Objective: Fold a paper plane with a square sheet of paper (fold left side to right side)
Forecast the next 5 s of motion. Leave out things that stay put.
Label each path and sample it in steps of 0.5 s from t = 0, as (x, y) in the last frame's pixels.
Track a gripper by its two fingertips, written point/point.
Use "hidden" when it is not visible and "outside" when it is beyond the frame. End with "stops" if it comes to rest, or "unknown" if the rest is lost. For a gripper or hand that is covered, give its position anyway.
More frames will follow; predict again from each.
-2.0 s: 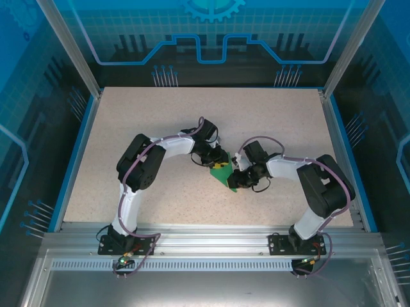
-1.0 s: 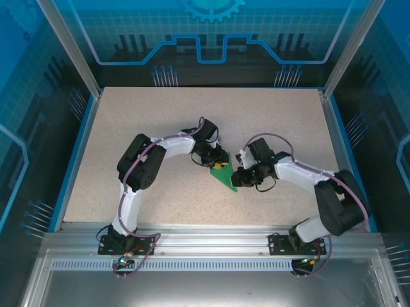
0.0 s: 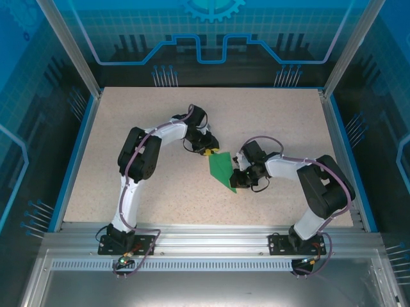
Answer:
green folded paper: (222, 169) (222, 169) (222, 169) (222, 169) (222, 169) (222, 169) (225, 171) (226, 163) (226, 150) (226, 136) (227, 129)
robot's left gripper: (212, 153)/(217, 151) (199, 145)/(205, 142) (227, 173)/(231, 172) (228, 177)/(232, 175) (226, 174)/(230, 172) (210, 147)/(214, 145) (196, 142)/(203, 138) (216, 169)/(224, 166) (226, 163)/(229, 162) (225, 134)/(226, 133) (225, 117)/(227, 116)
robot's right gripper: (232, 187)/(233, 187) (232, 187)/(233, 187) (232, 187)/(233, 187) (232, 187)/(233, 187) (233, 187)/(233, 187) (233, 187)/(233, 188) (231, 182)/(240, 182) (245, 173)/(256, 174) (248, 176)/(258, 178) (247, 161)/(256, 165) (241, 149)/(244, 153)

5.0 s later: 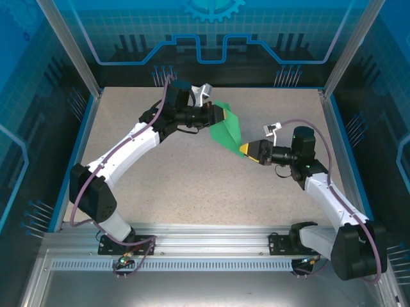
green folded paper: (227, 129) (230, 130) (229, 132) (231, 143) (228, 157) (227, 163) (226, 167) (225, 170) stops
robot's left gripper: (225, 117)/(227, 116) (228, 117)/(230, 117) (216, 123)/(221, 120) (177, 125)/(188, 122) (157, 133)/(171, 128) (156, 137)/(171, 133) (171, 152)/(184, 146) (207, 168)/(219, 164) (217, 177)/(229, 175) (212, 173)/(225, 171) (215, 177)/(227, 176)
robot's right gripper: (241, 149)/(244, 153) (233, 146)/(234, 148) (235, 147)/(236, 147) (239, 162)/(240, 161) (240, 163)/(240, 162) (229, 185)/(231, 172) (223, 184)/(240, 167) (239, 167)/(259, 165) (243, 171)/(262, 170) stops

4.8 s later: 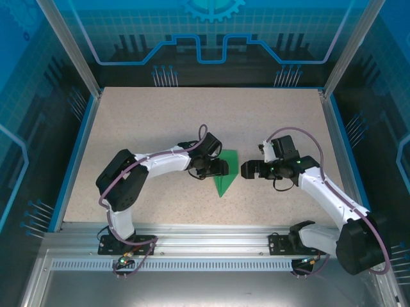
green folded paper: (225, 170) (228, 172) (230, 173) (229, 168) (232, 164) (234, 165) (234, 167) (233, 170) (233, 170) (233, 173) (231, 173)
robot's left gripper: (212, 175)/(225, 174) (220, 176)/(231, 175) (225, 176)/(232, 175) (226, 170)/(227, 170) (231, 166)/(231, 166) (232, 166)/(233, 165) (230, 170)/(233, 169) (219, 167)/(227, 165) (226, 178)/(236, 181) (230, 186)/(241, 191) (226, 186)/(237, 191)
robot's right gripper: (243, 171)/(262, 172) (243, 172)/(262, 172) (243, 172)/(261, 173) (245, 171)/(257, 176) (240, 161)/(247, 167) (240, 162)/(243, 166) (242, 165)/(242, 165) (242, 169)/(242, 169) (242, 168)/(242, 168) (241, 170)/(241, 170) (239, 171)/(239, 171)

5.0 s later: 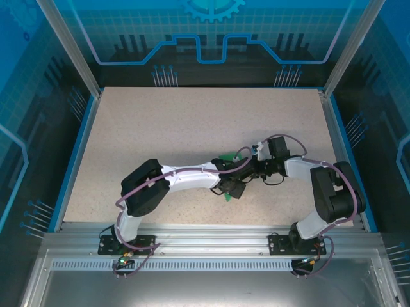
green folded paper: (231, 173) (231, 173) (231, 173) (229, 171) (226, 169) (223, 167) (222, 164) stops
robot's left gripper: (226, 185)/(237, 191) (225, 186)/(233, 190) (227, 186)/(232, 189) (227, 184)/(232, 186) (226, 184)/(230, 185) (222, 180)/(223, 180) (222, 175)/(223, 175) (221, 175)/(221, 175) (220, 175)/(221, 175) (219, 176)/(222, 175) (210, 166)/(214, 163)
robot's right gripper: (239, 171)/(239, 171) (238, 173)/(238, 173) (238, 173)/(241, 175) (245, 167)/(253, 172) (252, 164)/(261, 170) (243, 170)/(252, 175) (230, 167)/(240, 172) (223, 162)/(232, 166) (221, 160)/(228, 163) stops

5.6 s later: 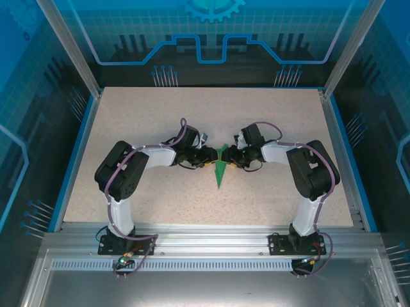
robot's right gripper: (221, 160)/(227, 163) (221, 160)/(227, 163) (221, 160)/(227, 163) (221, 159)/(228, 163) (221, 146)/(231, 153) (219, 143)/(230, 150) (218, 143)/(230, 150) (218, 143)/(230, 150) (217, 143)/(230, 150) (226, 139)/(234, 144) (220, 153)/(224, 155)

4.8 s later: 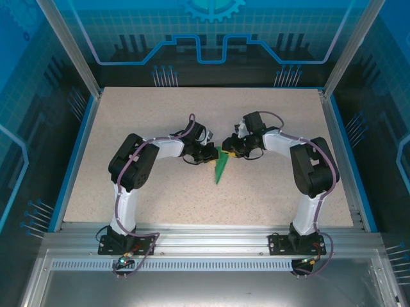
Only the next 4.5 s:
robot's left gripper: (217, 159)/(218, 159) (217, 159)/(218, 159) (217, 159)/(217, 159) (207, 159)/(213, 157) (214, 165)/(219, 163) (223, 172)/(227, 171) (222, 174)/(226, 174) (221, 178)/(225, 177) (218, 185)/(222, 184) (213, 195)/(217, 195)
robot's right gripper: (222, 150)/(226, 153) (220, 156)/(224, 158) (221, 157)/(224, 160) stops

